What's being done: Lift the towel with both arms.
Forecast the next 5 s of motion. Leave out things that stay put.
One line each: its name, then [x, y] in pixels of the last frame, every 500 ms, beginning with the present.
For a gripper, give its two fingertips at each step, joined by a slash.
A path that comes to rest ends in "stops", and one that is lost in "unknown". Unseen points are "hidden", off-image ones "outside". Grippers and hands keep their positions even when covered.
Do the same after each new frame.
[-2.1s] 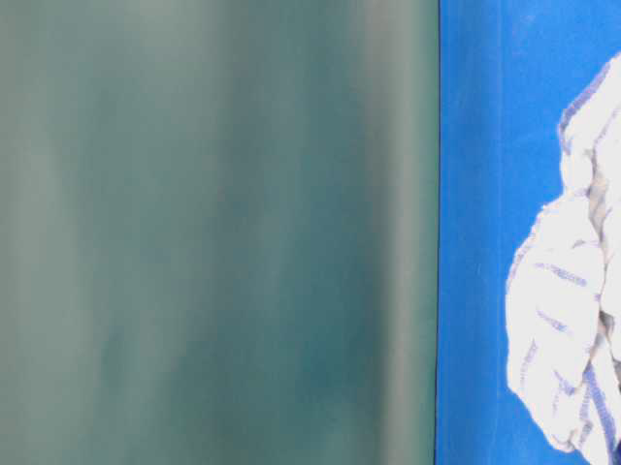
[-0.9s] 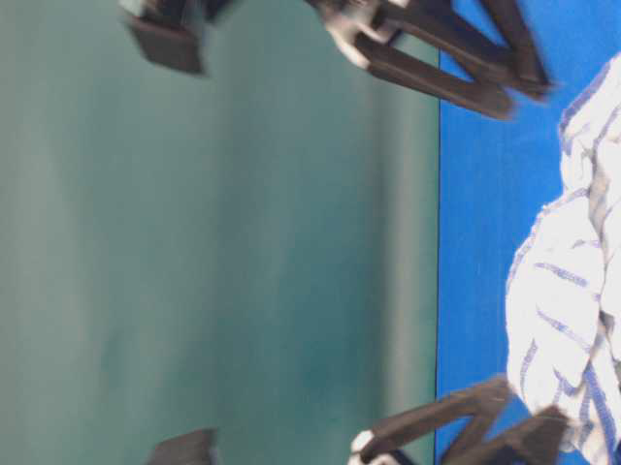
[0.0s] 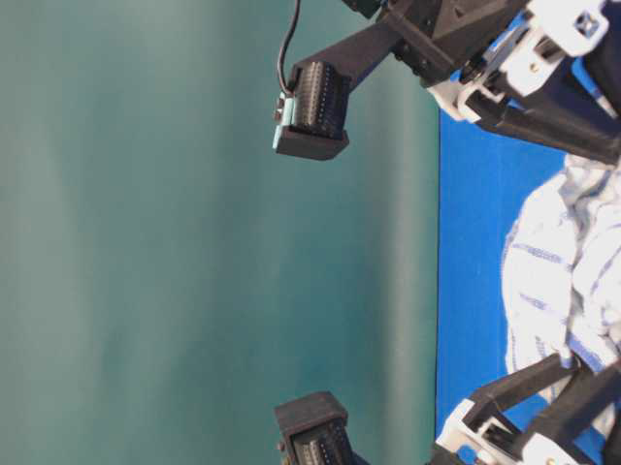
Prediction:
white towel with blue stripes: [572, 269] [571, 273] [376, 283] [95, 290] [262, 280] [429, 270] [563, 262] stops
left gripper: [571, 361]/[619, 368] [612, 397]/[612, 399] [337, 390]/[340, 398] [50, 396]/[56, 406] [34, 387]/[41, 398] [18, 379]/[26, 390] [52, 370]/[65, 383] [285, 360]/[318, 378] [519, 351]/[571, 374] [581, 339]/[619, 362] [609, 331]/[619, 343]
right gripper: [619, 158]/[619, 145] [611, 141]/[612, 135] [308, 144]/[316, 137] [18, 133]/[27, 126] [14, 141]/[23, 134] [10, 149]/[19, 142] [53, 156]/[64, 150] [282, 163]/[309, 158] [512, 169]/[553, 166] [597, 184]/[617, 179] [618, 201]/[619, 196]

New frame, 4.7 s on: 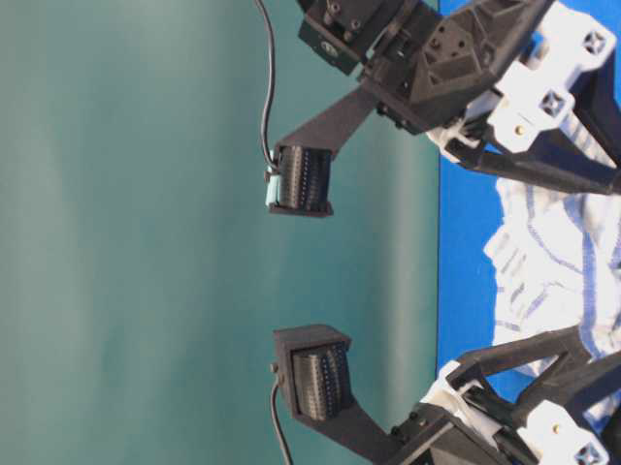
white towel with blue stripes: [563, 262] [563, 262] [520, 298] [338, 321] [149, 332] [118, 330] [126, 325] [327, 304] [531, 283] [571, 279] [569, 279]
left gripper: [589, 333]/[619, 356] [619, 329]/[619, 335] [495, 373]/[500, 380] [203, 363]/[209, 371] outside outside outside outside [259, 354]/[273, 387] [447, 355]/[497, 382] [579, 353]/[617, 387]
right gripper: [614, 190]/[619, 184] [619, 208]/[619, 202] [474, 208]/[480, 202] [202, 204]/[210, 197] outside outside outside outside [238, 148]/[249, 142] [423, 149]/[451, 144] [577, 155]/[593, 149]

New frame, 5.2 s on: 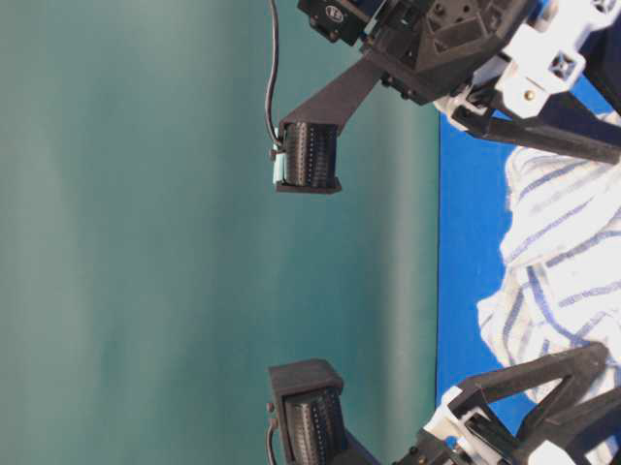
white towel with blue stripes: [568, 279] [568, 277] [444, 291] [319, 306] [245, 291] [173, 275] [158, 258] [449, 233] [577, 223] stops
left gripper: [604, 351]/[619, 391] [611, 355]/[619, 375] [364, 379]/[378, 393] [115, 402]/[133, 411] outside outside outside [39, 335]/[48, 342] [195, 311]/[205, 323] [447, 298]/[490, 308] [600, 297]/[619, 315]
right gripper: [619, 160]/[619, 152] [619, 163]/[619, 159] [388, 183]/[393, 178] [155, 204]/[163, 197] outside outside outside [50, 142]/[73, 138] [212, 131]/[229, 125] [453, 114]/[483, 105] [575, 111]/[613, 102]

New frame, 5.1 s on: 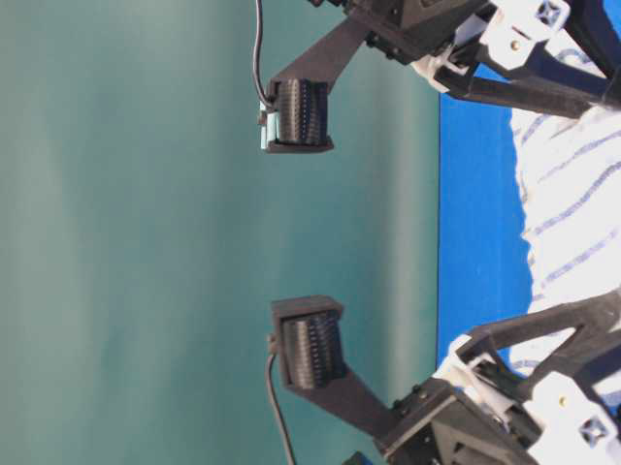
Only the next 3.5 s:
white towel with blue stripes: [577, 223] [580, 221] [531, 229] [350, 255] [144, 283] [39, 300] [298, 293] [558, 286]
left gripper: [619, 298]/[619, 320] [619, 304]/[619, 313] [527, 323]/[529, 330] [266, 358]/[272, 366] [79, 386]/[85, 394] outside outside outside
right gripper: [583, 113]/[619, 105] [585, 112]/[616, 115] [494, 138]/[506, 131] [236, 168]/[245, 161] [65, 183]/[74, 176] outside outside outside

